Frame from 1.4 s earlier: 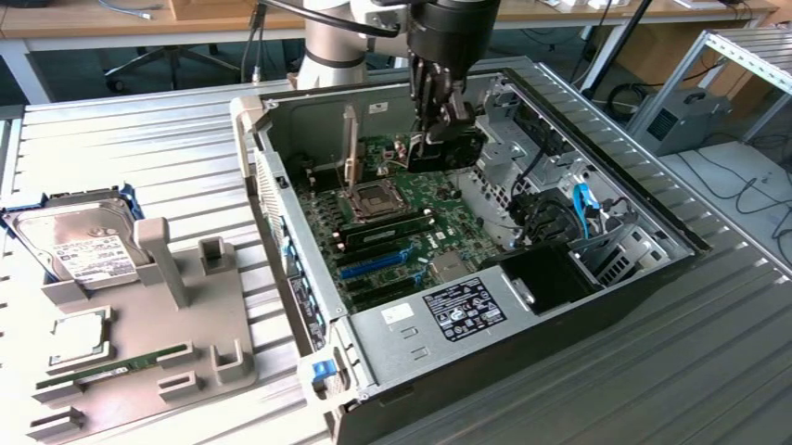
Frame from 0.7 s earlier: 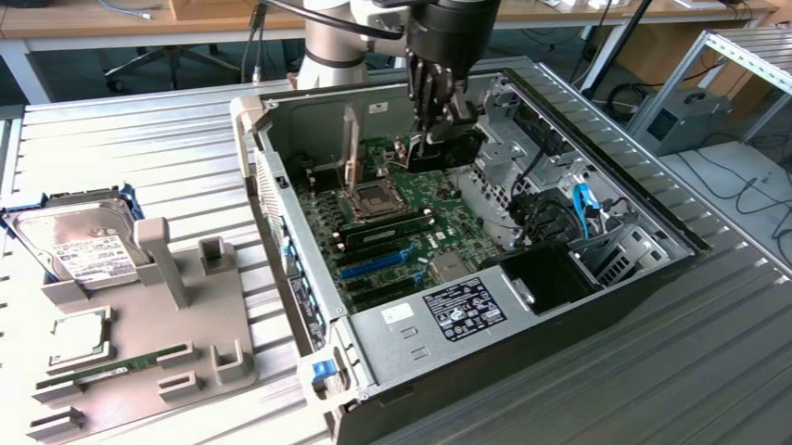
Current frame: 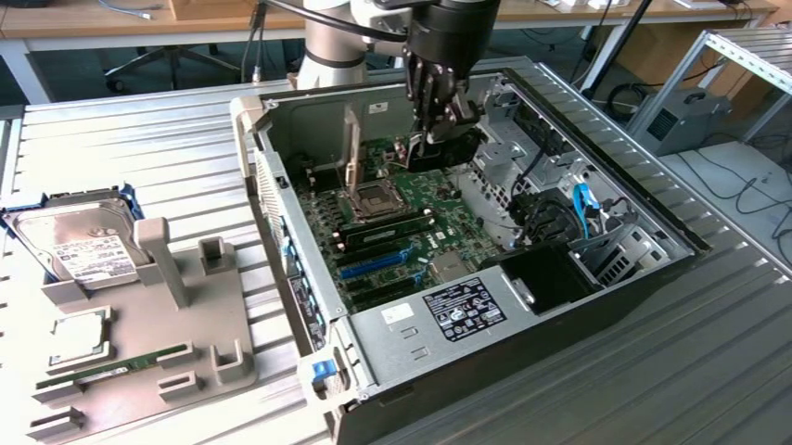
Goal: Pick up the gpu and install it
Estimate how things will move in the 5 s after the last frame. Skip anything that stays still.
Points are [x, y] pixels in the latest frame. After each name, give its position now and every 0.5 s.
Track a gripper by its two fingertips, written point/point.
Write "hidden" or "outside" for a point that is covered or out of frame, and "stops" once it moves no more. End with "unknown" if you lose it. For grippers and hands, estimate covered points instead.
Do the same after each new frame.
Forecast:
graphics card with black fan: [413, 152] [413, 153] [413, 153] [413, 153] [411, 154] [408, 155] [406, 157] [407, 160] [408, 162] stops

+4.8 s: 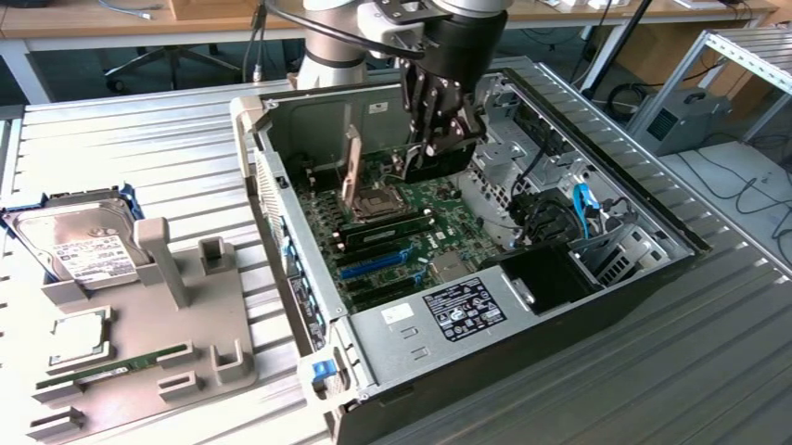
graphics card with black fan: [410, 167] [410, 169] [410, 172] [411, 174] [411, 175] [411, 177] [412, 178] [412, 180] stops
gripper: [419, 153]/[426, 162] [420, 155]/[427, 164] [421, 157]/[427, 166] [421, 158]/[428, 168] [422, 160]/[428, 170] [422, 162]/[429, 172] [423, 164]/[430, 173] [424, 165]/[430, 175] stops

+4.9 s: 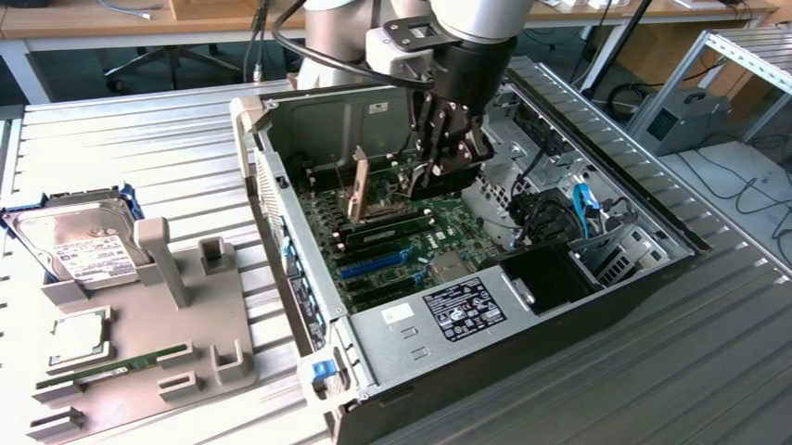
graphics card with black fan: [413, 185] [414, 188] [415, 190] [415, 192] [416, 193] [417, 195] [417, 198] [417, 200] stops
gripper: [426, 171]/[432, 181] [426, 172]/[433, 182] [427, 174]/[434, 184] [428, 176]/[434, 186] [428, 178]/[435, 188] [429, 180]/[436, 190] [430, 182]/[437, 192] [431, 184]/[438, 194] stops

